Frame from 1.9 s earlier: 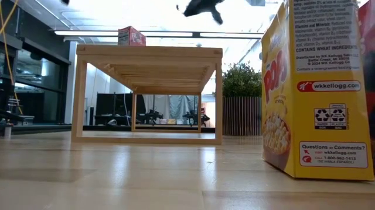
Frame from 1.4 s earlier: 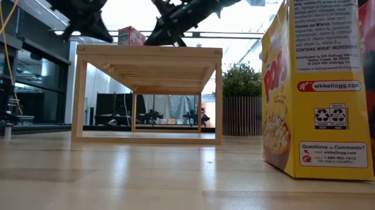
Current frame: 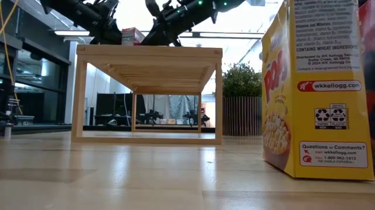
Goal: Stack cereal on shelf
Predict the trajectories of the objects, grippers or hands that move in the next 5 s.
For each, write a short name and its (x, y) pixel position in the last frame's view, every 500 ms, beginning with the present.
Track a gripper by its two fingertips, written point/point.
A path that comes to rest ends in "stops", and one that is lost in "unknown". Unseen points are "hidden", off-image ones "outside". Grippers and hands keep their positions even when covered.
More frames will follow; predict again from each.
robot's left gripper: (130, 45)/(130, 45) (132, 48)/(132, 48) (131, 49)/(131, 49) (131, 49)/(131, 49) (124, 44)/(124, 44) stops
robot's right gripper: (143, 48)/(143, 48) (146, 50)/(146, 50) (146, 51)/(146, 51) (146, 51)/(146, 51) (165, 57)/(165, 57) (177, 57)/(177, 57) (171, 63)/(171, 63) (170, 64)/(170, 64) (168, 63)/(168, 63) (170, 65)/(170, 65) (168, 62)/(168, 62)

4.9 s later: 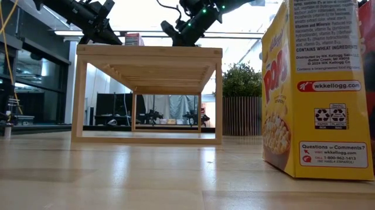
robot's left gripper: (122, 44)/(122, 44) (122, 44)/(122, 44) (122, 44)/(122, 44) (120, 40)/(120, 40) (105, 14)/(105, 14) (101, 11)/(101, 11) stops
robot's right gripper: (168, 62)/(168, 62) (169, 64)/(169, 64) (166, 62)/(166, 62) (178, 65)/(178, 65) (231, 54)/(231, 54) outside outside outside outside (323, 34)/outside (336, 70)/outside

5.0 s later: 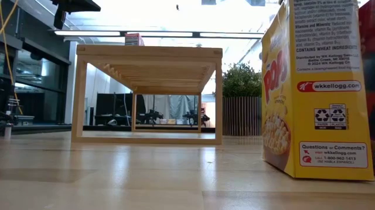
red Froot Loops cereal box: (371, 85) (372, 85) (371, 61) (368, 12) hidden (166, 1) (175, 34) (173, 45) (180, 43) (193, 45) (177, 46)
yellow Corn Pops cereal box: (315, 88) (315, 88) (315, 88) (315, 88) (304, 90) (308, 90) stops
robot's left gripper: (101, 10)/(101, 10) (101, 9)/(101, 9) (102, 6)/(102, 6) (102, 6)/(102, 6) (102, 6)/(102, 6) (102, 6)/(102, 6) (102, 0)/(102, 0) stops
robot's right gripper: (336, 70)/outside (349, 92)/outside (366, 92)/outside outside outside outside (170, 41)/(179, 47) (165, 44)/(174, 50) (175, 41)/(183, 46) (188, 46)/(195, 50) (180, 42)/(190, 48)

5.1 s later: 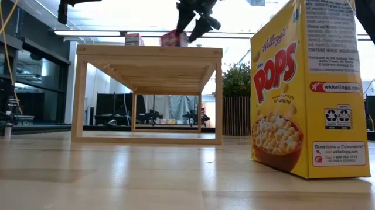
red Froot Loops cereal box: (173, 46) (173, 47) (173, 47) (173, 47) (172, 47) (171, 47) (167, 44) (168, 45) (166, 35) (163, 34) (158, 40)
robot's right gripper: (177, 40)/(189, 47) (181, 37)/(191, 44) (199, 52)/(208, 58) (180, 47)/(192, 54) (172, 53)/(183, 60) (166, 52)/(177, 62) (161, 41)/(173, 55) (164, 44)/(174, 55) (165, 28)/(173, 35) (159, 30)/(169, 32) (153, 40)/(164, 43)

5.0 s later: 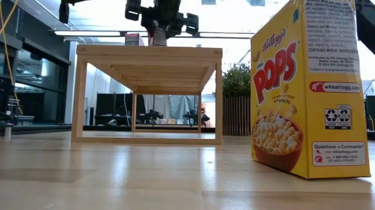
red Froot Loops cereal box: (158, 40) (156, 47) (158, 50) (157, 50) (155, 49) (153, 48) stops
robot's right gripper: (153, 40)/(164, 43) (153, 49)/(163, 52) (154, 55)/(164, 59) (152, 56)/(162, 59) (147, 57)/(162, 62) (145, 57)/(160, 62) (144, 51)/(160, 56) (152, 55)/(167, 58) (186, 56)/(190, 56) (215, 44)/(215, 44) (272, 27)/(272, 27)

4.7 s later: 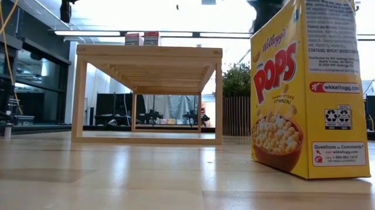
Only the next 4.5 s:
robot's right gripper: (246, 46)/(246, 46) outside outside outside outside outside outside outside outside outside

